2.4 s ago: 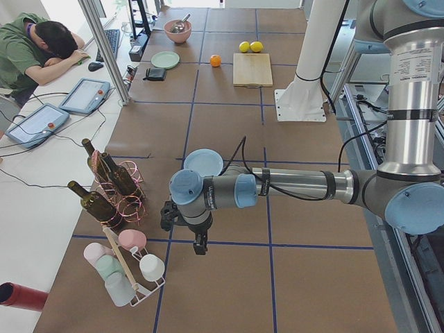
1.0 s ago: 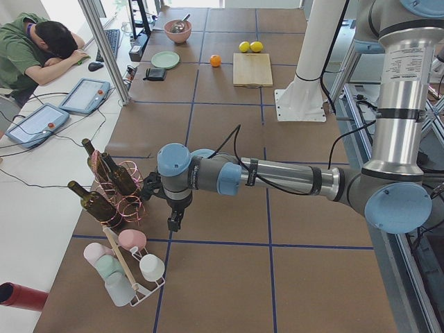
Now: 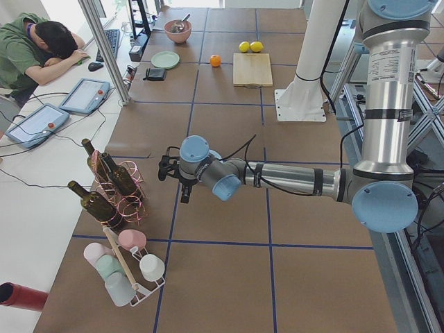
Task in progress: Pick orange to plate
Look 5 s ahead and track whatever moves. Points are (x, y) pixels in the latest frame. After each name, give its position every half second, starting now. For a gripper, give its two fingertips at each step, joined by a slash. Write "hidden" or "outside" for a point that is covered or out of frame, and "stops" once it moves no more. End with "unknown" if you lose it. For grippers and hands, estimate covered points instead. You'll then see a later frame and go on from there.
light blue plate: (203, 164) (203, 164) (203, 164) (203, 164) (203, 164) (204, 161) (204, 158) (203, 138) (201, 113) (200, 98) (203, 100)
robot's left gripper: (186, 198)/(190, 177) (203, 191)/(205, 173) (204, 193)/(207, 175) (201, 192)/(204, 176) (202, 190)/(204, 175) (202, 187)/(204, 178) (203, 174)/(203, 173) (188, 146)/(188, 145) (193, 114)/(193, 113) (206, 107)/(206, 107) (208, 111)/(208, 110)
robot's right gripper: outside (214, 1)/outside (213, 0)/outside (213, 0)/outside (213, 0)/outside (213, 0)/outside (213, 0)/outside (213, 2)/outside (211, 5)/(211, 1) (208, 13)/(209, 8) (208, 17)/(209, 13)

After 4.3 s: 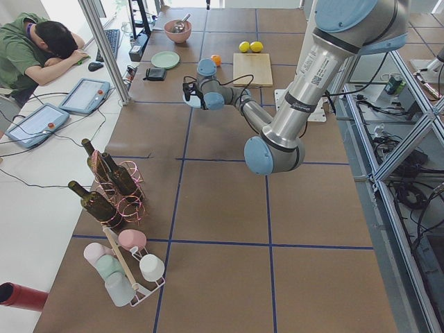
robot's left gripper: (203, 108)/(203, 107) (208, 109)/(208, 109) (207, 115)/(206, 108) (201, 113)/(199, 98) (195, 115)/(197, 101) (192, 119)/(195, 104) stops
robot's right gripper: (209, 10)/(209, 5) (208, 15)/(209, 11) (208, 20)/(209, 16) (209, 33)/(210, 28) (214, 54)/(214, 47) (216, 60)/(215, 53) (214, 64)/(214, 56) stops

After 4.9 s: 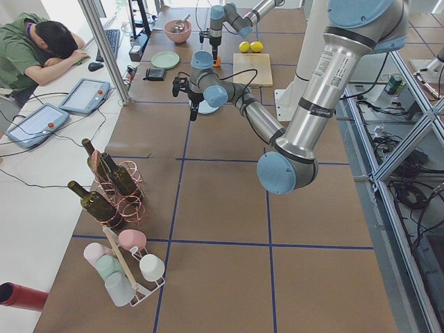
orange fruit: (215, 60) (213, 58) (212, 56) (210, 70) (208, 86) (208, 94) (208, 97) stops
robot's left gripper: (192, 120)/(195, 105) (192, 120)/(195, 106) (184, 128)/(189, 114) (167, 155)/(178, 142) (165, 184)/(181, 172) (160, 196)/(177, 183) (160, 201)/(176, 187) (163, 215)/(179, 198) (185, 236)/(196, 213) (191, 241)/(200, 217) (190, 241)/(200, 217)
robot's right gripper: (214, 64)/(214, 56) (215, 65)/(215, 58) (212, 60)/(212, 54) (212, 69)/(212, 62) (208, 91)/(208, 84) (206, 101)/(206, 92) (204, 99)/(204, 90) (201, 76)/(201, 67) (204, 46)/(202, 38) (206, 23)/(204, 16) (214, 6)/(211, 0)

